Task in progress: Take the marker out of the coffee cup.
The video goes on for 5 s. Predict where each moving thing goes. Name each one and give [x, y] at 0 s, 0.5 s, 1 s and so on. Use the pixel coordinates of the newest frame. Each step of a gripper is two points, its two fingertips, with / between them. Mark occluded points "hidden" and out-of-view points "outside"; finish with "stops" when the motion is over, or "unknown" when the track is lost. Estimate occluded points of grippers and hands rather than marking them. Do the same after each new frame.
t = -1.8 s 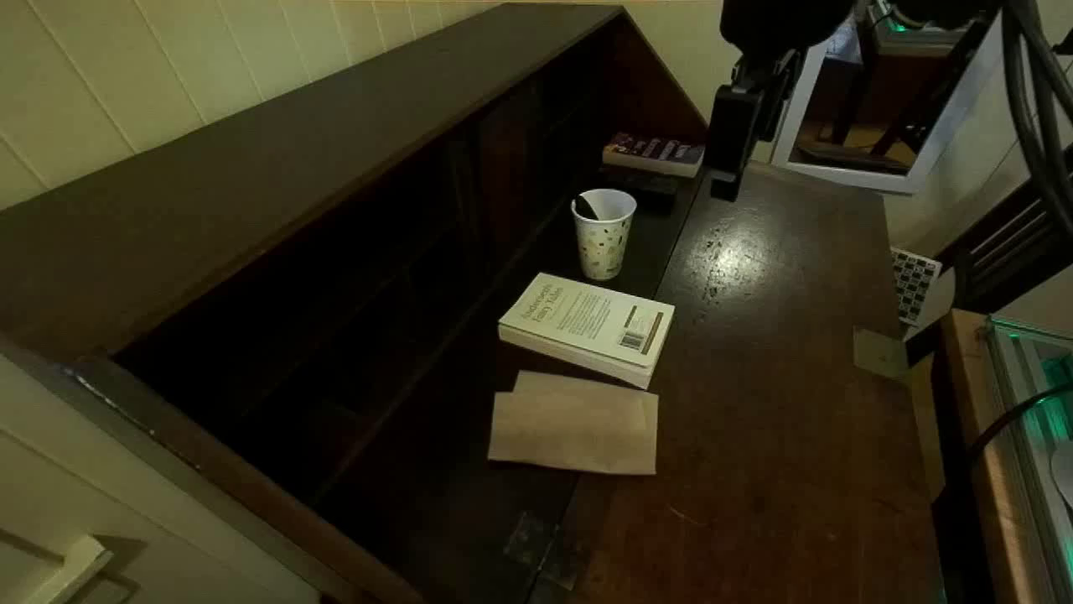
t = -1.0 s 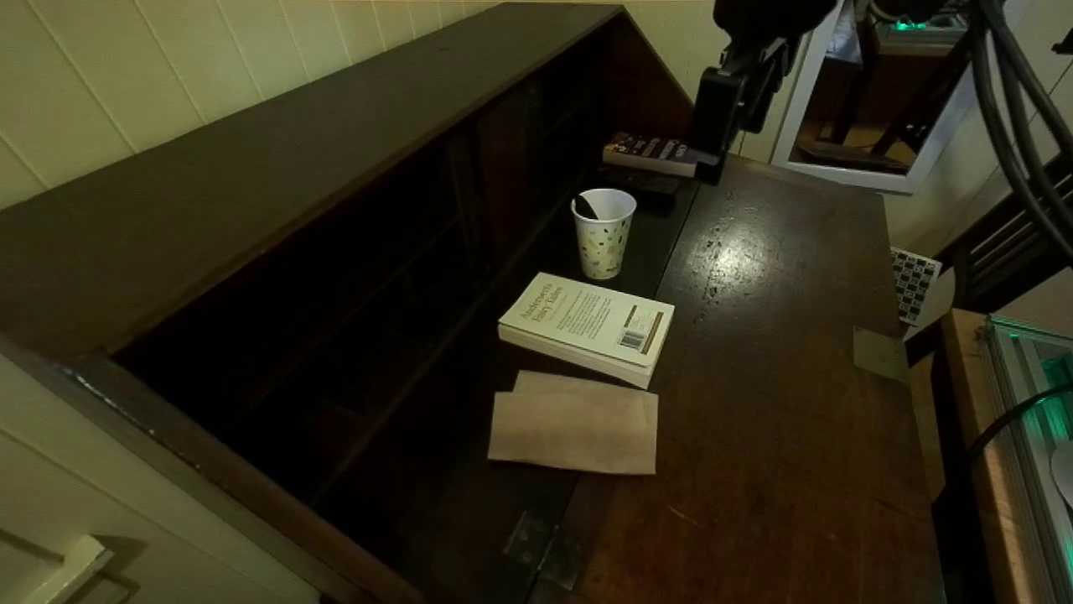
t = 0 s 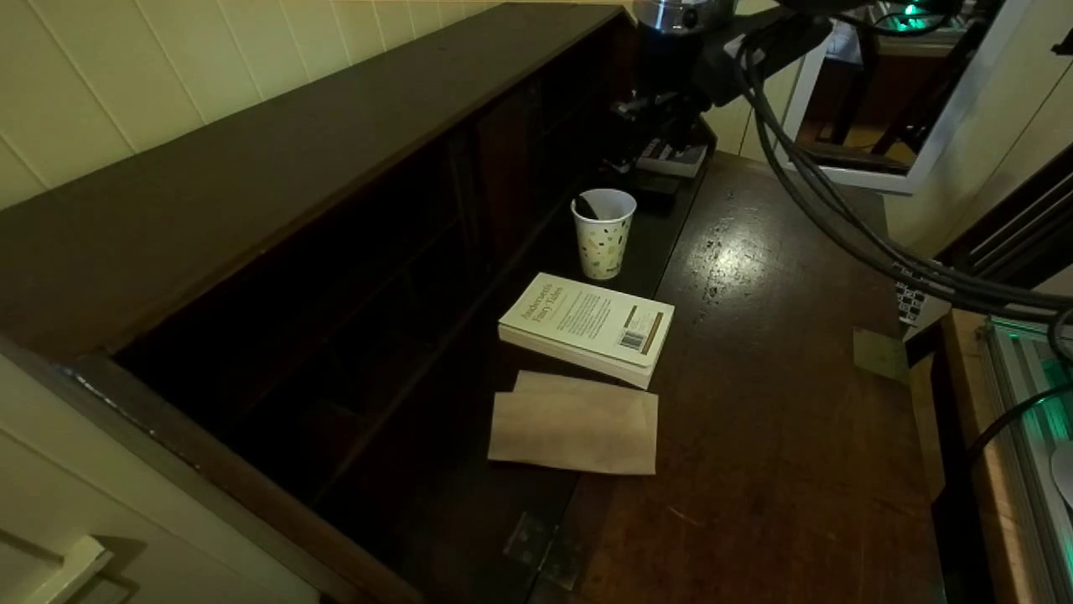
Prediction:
gripper: [675, 148]/[626, 181] [644, 155]/[595, 185] [627, 163]/[576, 191] [621, 174]/[568, 201] [616, 177]/[563, 203] [613, 187]/[567, 211] [610, 191]/[568, 213] [608, 190]/[566, 212] [601, 192]/[566, 210] [593, 197]/[572, 208] [588, 199]/[572, 207]

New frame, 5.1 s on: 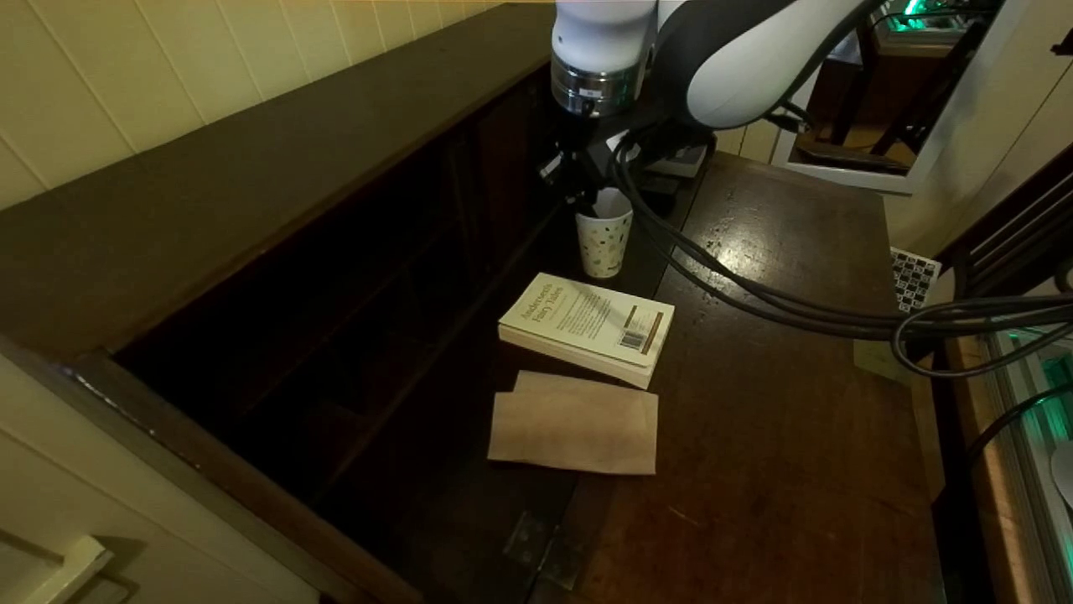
marker with black cap: [597, 230] [595, 228] [587, 210] [574, 171] [583, 142] [610, 124] [604, 119] [618, 132] [624, 137] [629, 142] [632, 146]
gripper: [587, 199]/[573, 207] [585, 197]/[572, 204] [579, 174]/[564, 181] [568, 130]/[552, 135] [578, 94]/[561, 99] [612, 78]/[597, 85] [609, 80]/[598, 88] [626, 99]/[618, 108] [639, 115]/[633, 125] stops

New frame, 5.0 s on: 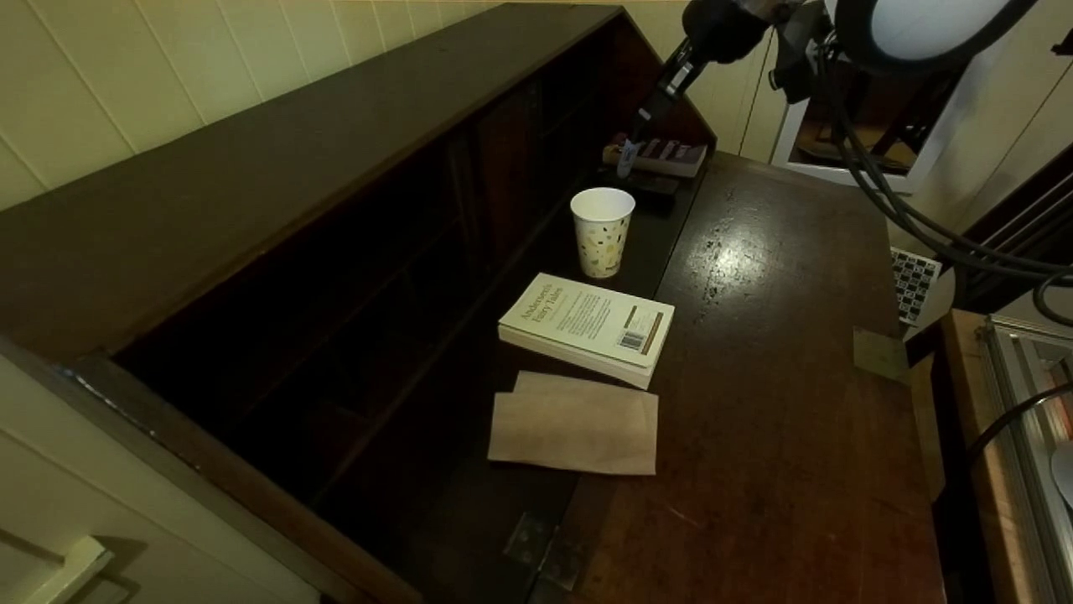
marker with black cap: [632, 146] [615, 152] [607, 161] [607, 151] [606, 146] [596, 150] [584, 157] [578, 164] [572, 169] [566, 172] [565, 175]
gripper: [639, 114]/[633, 124] [620, 124]/[614, 134] [613, 135]/[608, 146] [619, 117]/[614, 127] [616, 124]/[611, 133] [606, 128]/[602, 137] [593, 135]/[589, 143] [586, 142]/[583, 150] [580, 148]/[576, 156] [576, 156]/[572, 164] [579, 171]/[576, 179]

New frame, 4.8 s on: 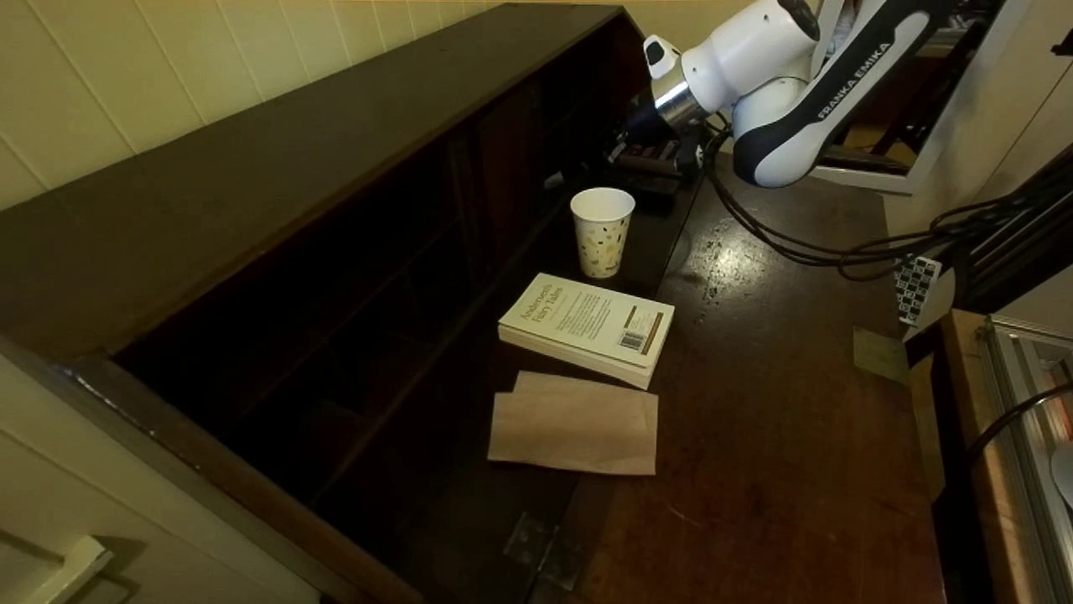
marker with black cap: [565, 174] [565, 176] [563, 174] [556, 172] [546, 176] [536, 178] [531, 179] [528, 180] [527, 181] [525, 182] hidden
gripper: [577, 165]/[574, 172] [583, 175]/[579, 183] [581, 168]/[577, 176] [574, 167]/[570, 175] [562, 174]/[558, 181] [554, 176]/[550, 183] [548, 176]/[544, 184] [547, 173]/[543, 181] [548, 176]/[543, 184] [546, 175]/[542, 182] [553, 164]/[542, 183]

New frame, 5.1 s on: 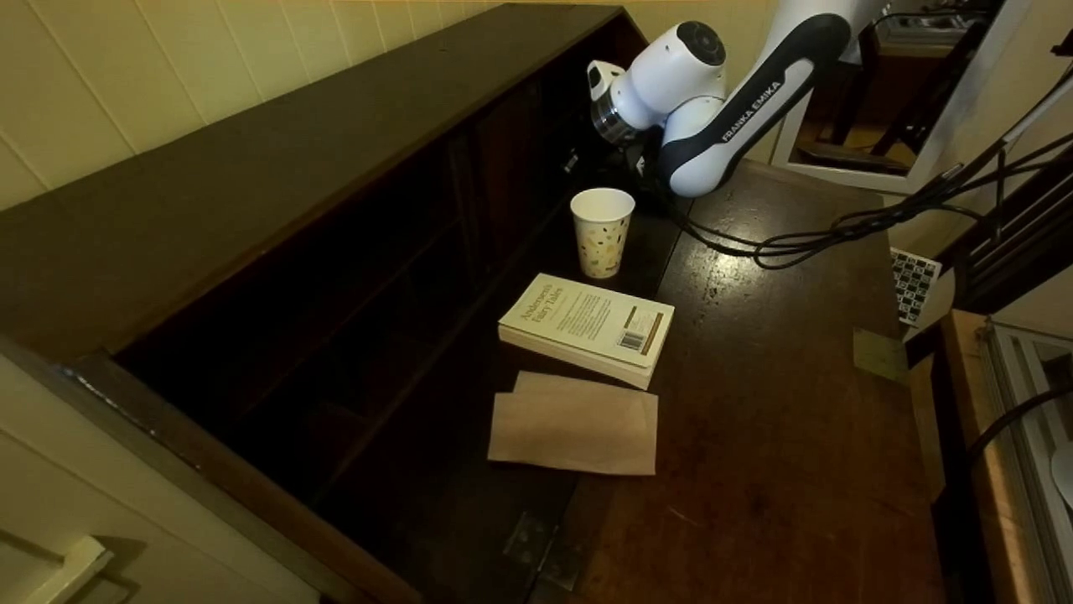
gripper: [555, 165]/[542, 184] [562, 161]/[540, 187] [565, 160]/[542, 186] [565, 159]/[542, 182] [559, 154]/[549, 164] [571, 155]/[571, 155] [586, 154]/[586, 155] [612, 140]/[611, 140] [635, 137]/[635, 138] [659, 125]/[650, 135] [679, 104]/[655, 132]

